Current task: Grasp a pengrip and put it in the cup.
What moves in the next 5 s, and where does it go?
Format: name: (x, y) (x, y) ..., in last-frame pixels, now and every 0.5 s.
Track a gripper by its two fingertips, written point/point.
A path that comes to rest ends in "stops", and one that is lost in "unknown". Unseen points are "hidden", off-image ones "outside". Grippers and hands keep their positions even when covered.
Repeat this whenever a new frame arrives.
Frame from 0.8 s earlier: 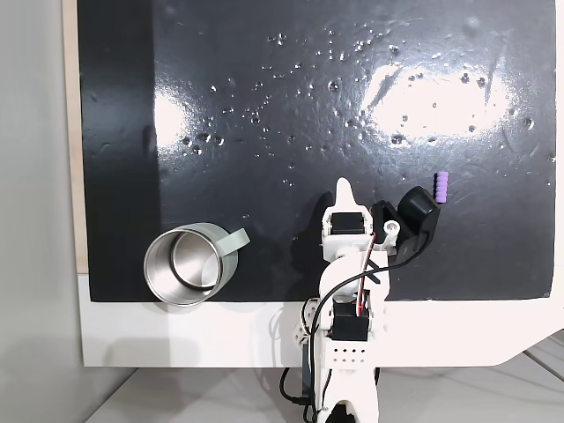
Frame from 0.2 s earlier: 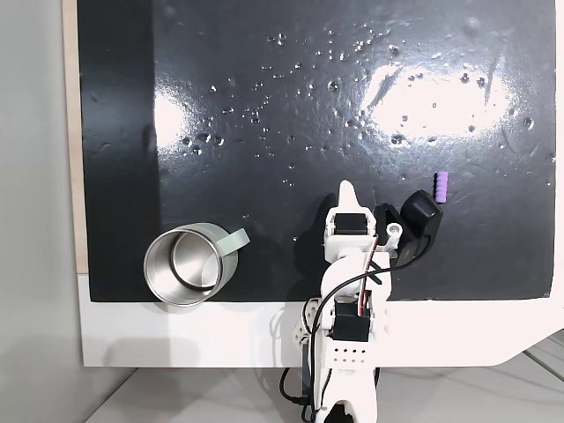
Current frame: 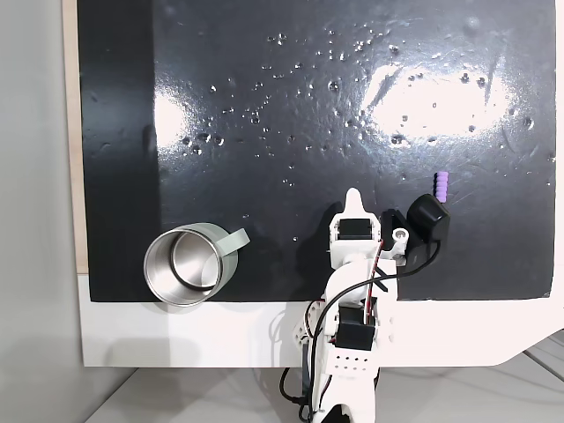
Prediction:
gripper: (358, 191)/(358, 191) (373, 215)/(373, 215) (398, 230)/(395, 225) (440, 232)/(426, 217) (473, 218)/(448, 204) (493, 187)/(469, 173) (457, 188)/(429, 172) (445, 194)/(421, 182) (446, 191)/(442, 189) (431, 186)/(430, 185) (363, 180)/(362, 179)

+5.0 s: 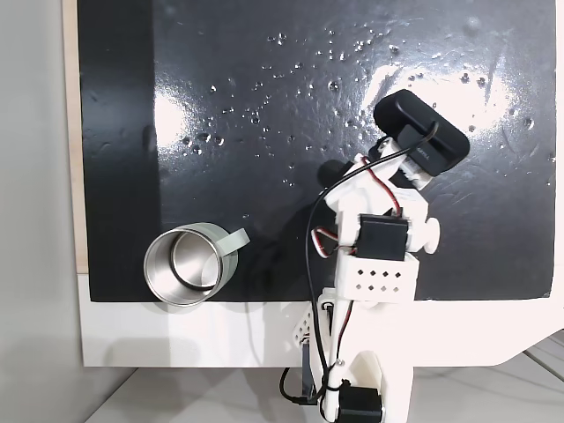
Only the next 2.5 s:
gripper: (363, 180)/(362, 179) (268, 212)/(267, 211) (206, 236)/(205, 235) (189, 260)/(187, 260) (185, 266)/(173, 263) (185, 266)/(131, 250)

